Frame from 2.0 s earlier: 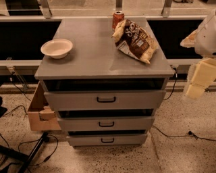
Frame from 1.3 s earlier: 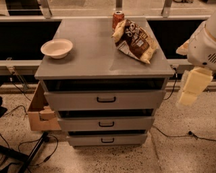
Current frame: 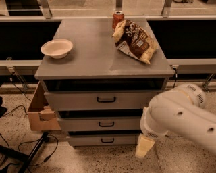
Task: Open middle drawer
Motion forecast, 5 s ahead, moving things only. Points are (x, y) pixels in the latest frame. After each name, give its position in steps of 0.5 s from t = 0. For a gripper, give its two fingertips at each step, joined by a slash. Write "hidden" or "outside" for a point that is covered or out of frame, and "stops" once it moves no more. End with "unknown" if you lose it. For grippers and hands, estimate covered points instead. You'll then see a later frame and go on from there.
gray drawer with black handle: (106, 122) (106, 122) (106, 122) (106, 122) (106, 122) (106, 122) (106, 122) (106, 122) (106, 124) (106, 126) (106, 126)
robot gripper: (139, 156)/(145, 109) (135, 157)/(140, 112) (130, 157)/(135, 114) (126, 157)/(130, 116) (124, 153)/(125, 117) (122, 148)/(123, 115) (120, 143)/(122, 113) (120, 137)/(121, 116) (122, 132)/(122, 121) (123, 130)/(123, 125) (123, 132)/(123, 125)

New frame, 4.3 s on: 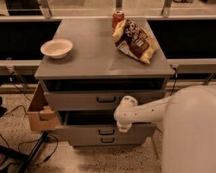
gray drawer with black handle: (106, 126) (106, 126) (106, 126) (106, 126) (106, 125) (106, 125) (106, 127) (106, 129) (106, 130) (106, 132) (106, 133)
robot gripper: (123, 130)/(123, 124) (123, 132)/(123, 125) (123, 134)/(123, 125) (123, 140)/(123, 121) (122, 145)/(123, 116) (122, 147)/(124, 120) (124, 146)/(125, 128) (125, 142)/(126, 132) (126, 143)/(126, 136) (126, 147)/(126, 139) (127, 148)/(127, 140)

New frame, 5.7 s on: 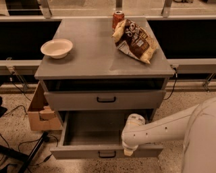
gray drawer with black handle: (106, 136) (107, 138) (107, 140) (107, 141) (107, 142) (107, 142) (107, 142) (107, 142) (107, 142) (107, 143) (107, 145)
robot gripper: (128, 155)/(129, 146) (131, 159)/(131, 151) (132, 164)/(133, 155) (133, 166)/(134, 157) (134, 167)/(134, 158) (134, 168)/(135, 156) (134, 170)/(135, 154) (133, 172)/(136, 143) (134, 172)/(136, 142) (140, 172)/(140, 154) (142, 172)/(141, 158)

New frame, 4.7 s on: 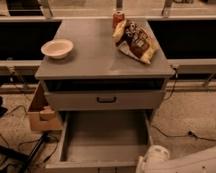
robot gripper: (142, 172)/(141, 157) (142, 172)/(141, 159) (142, 172)/(141, 159) (142, 172)/(141, 159) (142, 172)/(141, 159) (142, 172)/(141, 159) (142, 172)/(141, 159) (143, 172)/(142, 159) (147, 172)/(148, 153) (154, 172)/(157, 144) (161, 172)/(167, 136)

